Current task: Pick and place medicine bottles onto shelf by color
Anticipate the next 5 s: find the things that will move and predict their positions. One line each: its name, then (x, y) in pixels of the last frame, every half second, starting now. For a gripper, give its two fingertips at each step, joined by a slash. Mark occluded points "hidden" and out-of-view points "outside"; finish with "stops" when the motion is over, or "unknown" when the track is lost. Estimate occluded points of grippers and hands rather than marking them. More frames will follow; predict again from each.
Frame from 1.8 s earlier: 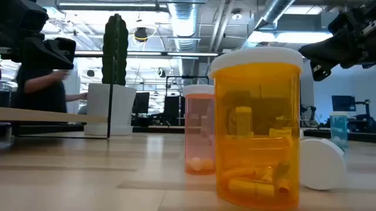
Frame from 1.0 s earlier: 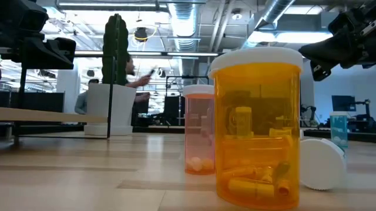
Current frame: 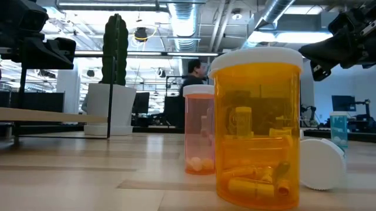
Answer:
robot's left gripper: (71, 69)/(71, 69) (75, 69)/(75, 69) (90, 40)/(90, 40) (93, 29)/(93, 29) (96, 25)/(96, 25) (96, 12)/(96, 12) outside outside outside outside outside

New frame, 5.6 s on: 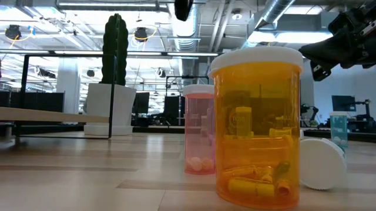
robot's left gripper: outside (238, 29)/(244, 20) (234, 77)/(244, 70) (229, 93)/(240, 89) (225, 98)/(235, 94) (225, 98)/(235, 95) (226, 97)/(236, 93) (224, 98)/(235, 95) (223, 100)/(233, 97) (220, 104)/(230, 101) (220, 104)/(228, 102)

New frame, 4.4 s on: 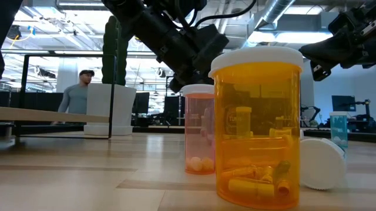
Tums bottle with blue lid: (227, 119) (227, 119) (227, 118) (228, 116) (229, 112) (233, 103) (236, 94) (150, 66) (77, 48) (57, 71) (39, 89)
robot's left gripper: (220, 103)/(230, 100) (220, 104)/(228, 102) (226, 100)/(235, 97) (226, 98)/(235, 96) (228, 98)/(237, 94) (226, 99)/(235, 96) (228, 69)/(237, 64) (168, 28)/(173, 19) (68, 37)/(75, 31) (35, 72)/(48, 71) (34, 77)/(47, 76)

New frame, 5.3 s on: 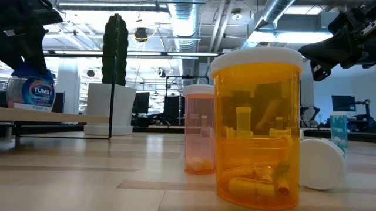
Tums bottle with blue lid: (31, 87) (13, 84) (9, 84) stops
small pale yellow pill bottle: (243, 123) (243, 123) (243, 123) (243, 123) (243, 123) (243, 123) (243, 123) (243, 123) (243, 123) (243, 123) (231, 112)
robot's left gripper: (22, 77)/(35, 76) (7, 65)/(25, 66) (16, 59)/(34, 58) (69, 18)/(82, 6) outside (195, 3)/outside (237, 53)/(246, 44) (245, 82)/(257, 75) (244, 88)/(258, 80) (244, 114)/(259, 110) (242, 119)/(247, 119)

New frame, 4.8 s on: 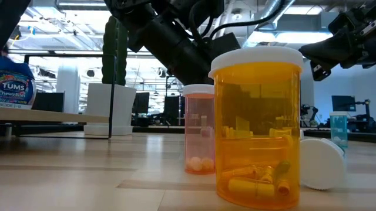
small pale yellow pill bottle: (243, 123) (212, 95) (180, 68) (149, 41) (102, 75) (74, 90) (65, 92) (73, 86) (81, 81) (85, 81) (88, 86)
robot's left gripper: (240, 119)/(249, 118) (245, 115)/(249, 114) (216, 49)/(220, 45) (150, 40)/(153, 35) (96, 75)/(100, 72) (76, 87)/(79, 86) (68, 87)/(72, 88) (78, 80)/(81, 80) (87, 75)/(89, 75) (91, 75)/(93, 75) (96, 80)/(96, 81)

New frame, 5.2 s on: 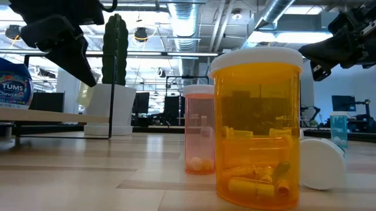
small pale yellow pill bottle: (89, 88) (102, 78) (93, 80) (90, 92) (90, 99) (91, 99) stops
robot's left gripper: (95, 84)/(94, 85) (110, 73)/(109, 73) (95, 77)/(101, 74) (90, 92)/(97, 90) (90, 96)/(98, 95) (90, 94)/(98, 94) (92, 89)/(102, 88) (104, 56)/(114, 52) (161, 17)/(170, 7) (208, 4)/outside outside

